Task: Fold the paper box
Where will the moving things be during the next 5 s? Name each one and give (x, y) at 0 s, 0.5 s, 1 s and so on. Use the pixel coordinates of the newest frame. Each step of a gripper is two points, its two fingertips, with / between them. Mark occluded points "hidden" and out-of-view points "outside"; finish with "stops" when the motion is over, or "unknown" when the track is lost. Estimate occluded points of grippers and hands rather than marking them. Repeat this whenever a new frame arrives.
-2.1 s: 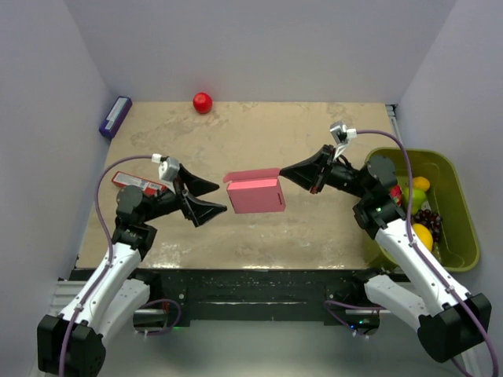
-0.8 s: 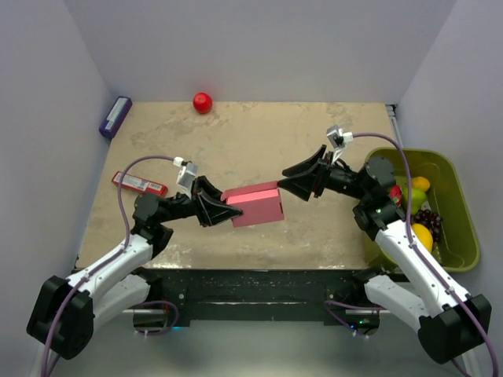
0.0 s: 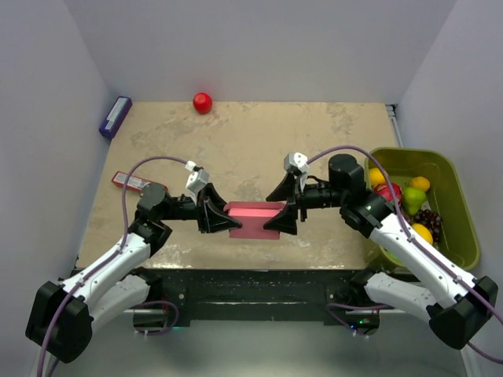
pink paper box: (254, 220) (256, 211) (256, 207) (255, 208) (255, 209) (255, 210) (254, 210) (254, 211) (254, 215) (255, 218) (254, 219)
robot's left gripper: (242, 216)/(241, 223) (243, 210)/(242, 225) (216, 175)/(230, 193) (228, 191)/(239, 204) (228, 187)/(237, 197) (231, 191)/(237, 197) (234, 194)/(235, 195) (235, 196)/(235, 196) (237, 202)/(237, 202) (237, 204)/(237, 204) (236, 206)/(236, 206)
robot's right gripper: (264, 224)/(267, 199) (259, 219)/(260, 212) (257, 211)/(260, 204) (255, 210)/(259, 204) (255, 212)/(258, 206) (254, 213)/(258, 207) (254, 214)/(257, 207) (255, 214)/(258, 208) (257, 219)/(260, 213) stops

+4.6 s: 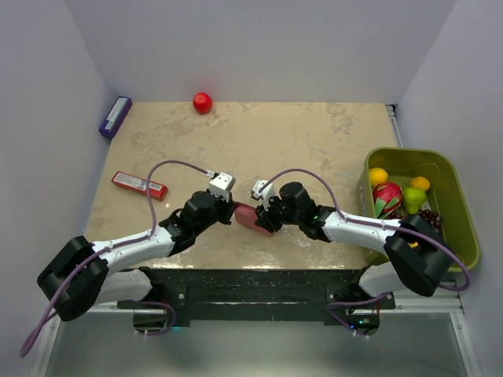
robot's left gripper: (237, 204)/(238, 204) (236, 206)/(236, 207) (235, 207)/(235, 208) (240, 210)/(240, 210) (244, 208)/(244, 209) (244, 208)/(244, 208) (244, 208)/(244, 208) (244, 209)/(244, 209) (243, 212)/(244, 212) stops
robot's right gripper: (256, 221)/(259, 215) (255, 222)/(258, 216) (255, 223)/(258, 217) (258, 220)/(271, 204) (272, 215)/(287, 205) (278, 226)/(289, 220) (279, 227)/(287, 223) (281, 225)/(283, 224) (282, 223)/(283, 223) stops

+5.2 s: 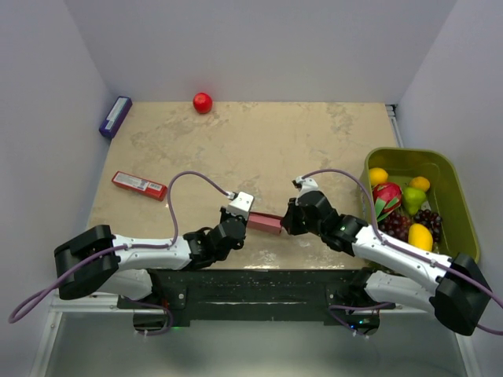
robot's left gripper: (243, 214)/(244, 214) (243, 214)/(243, 214) (243, 214)/(244, 214) (243, 214)/(244, 214) (246, 215)/(247, 215) (247, 215)/(247, 215) (247, 215)/(247, 215) (247, 215)/(248, 215) (247, 215)/(247, 215) (242, 216)/(247, 219) (233, 221)/(250, 232)

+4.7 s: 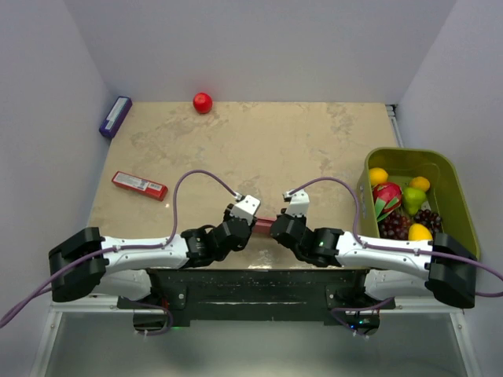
robot's left gripper: (239, 218)/(250, 224) (232, 220)/(252, 232) (227, 210)/(249, 213) (228, 211)/(246, 211) (234, 213)/(246, 212) stops
robot's right gripper: (280, 225)/(281, 225) (278, 226)/(279, 226) (276, 226)/(277, 226) (275, 226)/(275, 226) (274, 226)/(275, 226) (263, 238)/(282, 234) (269, 219)/(286, 220) (269, 217)/(283, 219) (268, 218)/(281, 221) stops

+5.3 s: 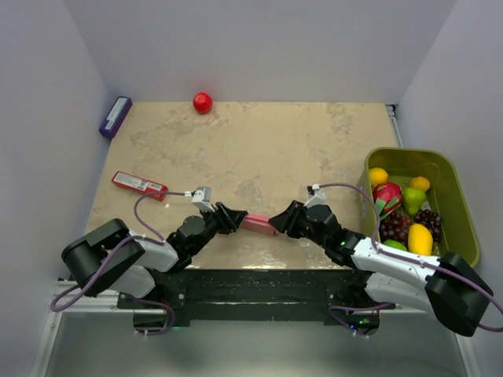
robot's right gripper: (271, 221)/(278, 222) (270, 220)/(277, 222) (269, 220)/(275, 222) (269, 221)/(275, 224) (273, 224)/(280, 226) (275, 220)/(287, 223) (281, 227)/(290, 230) (281, 229)/(290, 232) (282, 226)/(290, 230) (279, 229)/(285, 232) (279, 230)/(282, 232)

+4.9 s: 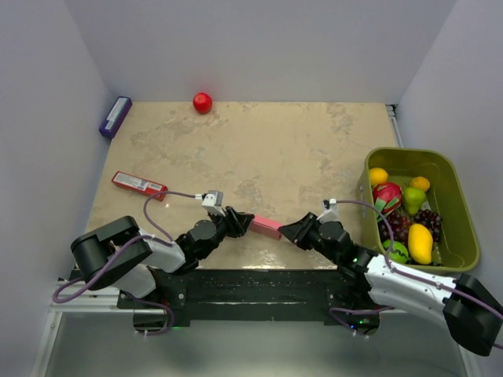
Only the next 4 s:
robot's left gripper: (245, 215)/(253, 216) (244, 213)/(252, 215) (242, 213)/(251, 215) (236, 214)/(253, 217) (234, 212)/(243, 212) (237, 214)/(243, 214) (239, 217)/(242, 217) stops

